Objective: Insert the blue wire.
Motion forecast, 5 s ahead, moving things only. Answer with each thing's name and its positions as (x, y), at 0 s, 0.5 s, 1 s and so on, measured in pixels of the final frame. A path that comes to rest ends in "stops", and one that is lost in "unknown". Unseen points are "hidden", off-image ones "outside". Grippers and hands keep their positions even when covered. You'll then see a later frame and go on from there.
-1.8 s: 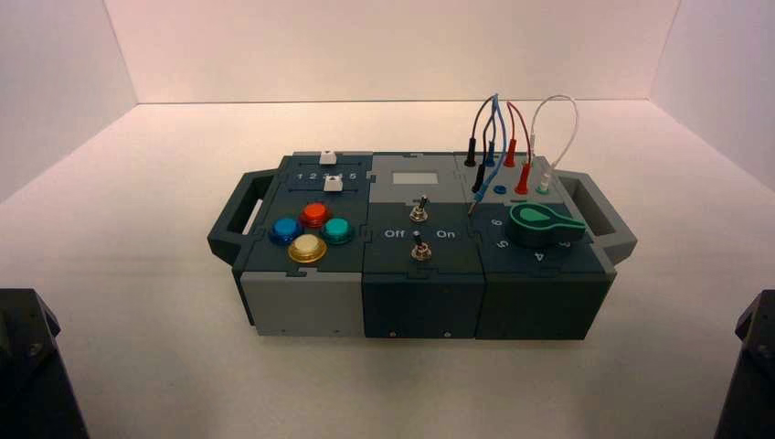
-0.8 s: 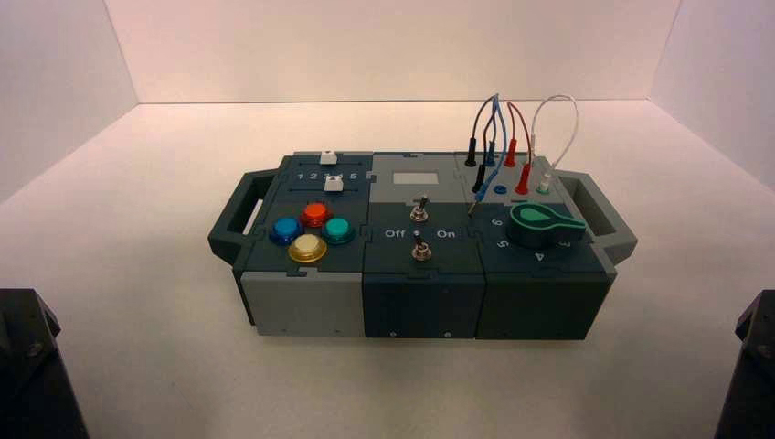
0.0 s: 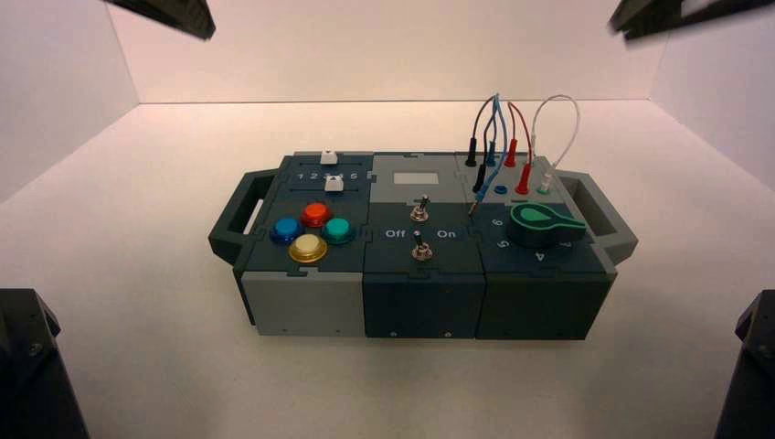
robot's left gripper: (181, 14) (188, 42) (194, 46) (197, 44) (197, 32) (197, 30) (197, 30) (196, 29) (184, 10) stops
robot's right gripper: (686, 8) (658, 96) (603, 119) (549, 169) (526, 155) (515, 159) (511, 174) (491, 181) (489, 181) (490, 175) (491, 174)

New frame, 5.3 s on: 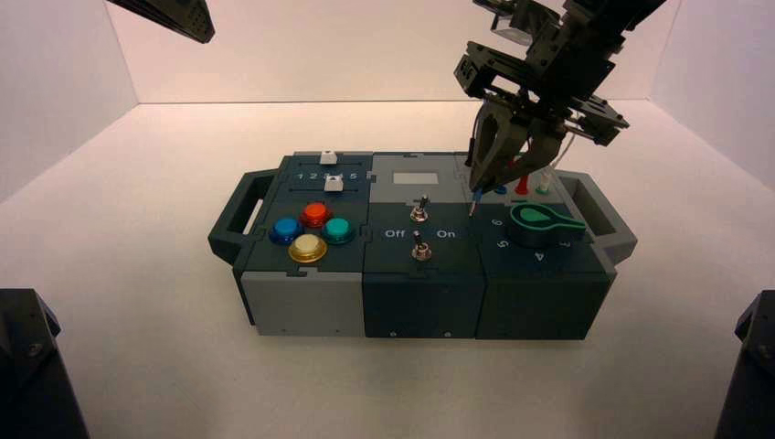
blue wire: (490, 154) (495, 140) (499, 131) (501, 129) (501, 131) (501, 131) (500, 131) (499, 132) (495, 124) (493, 125) (496, 131)
robot's left gripper: (181, 11) (183, 5) (192, 10) (245, 31) (275, 48) (276, 49) (276, 48) (276, 48) (280, 43) (280, 46) (282, 50)
robot's right gripper: (493, 174) (505, 135) (521, 140) (528, 138) (525, 142) (522, 140) (522, 140) (518, 145) (514, 129) (511, 131) (515, 140)

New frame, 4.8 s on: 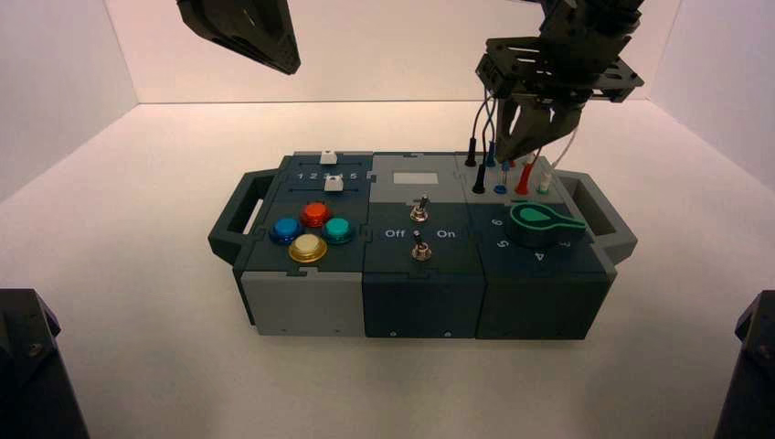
robot's right gripper: (515, 139) (515, 140) (514, 140) (513, 145) (511, 147) (513, 150) (516, 152) (514, 156) (515, 156) (515, 157) (521, 154)

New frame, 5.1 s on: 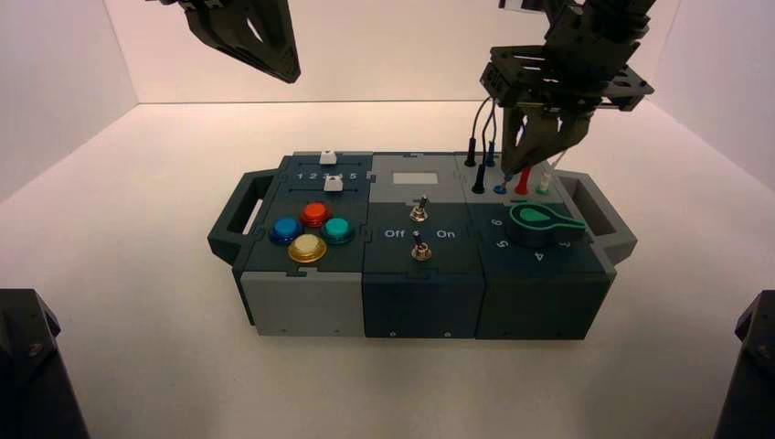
robot's right gripper: (523, 154) (519, 145) (520, 143) (519, 152) (517, 157) (508, 157) (498, 167) (499, 172) (497, 177) (495, 176) (490, 174)

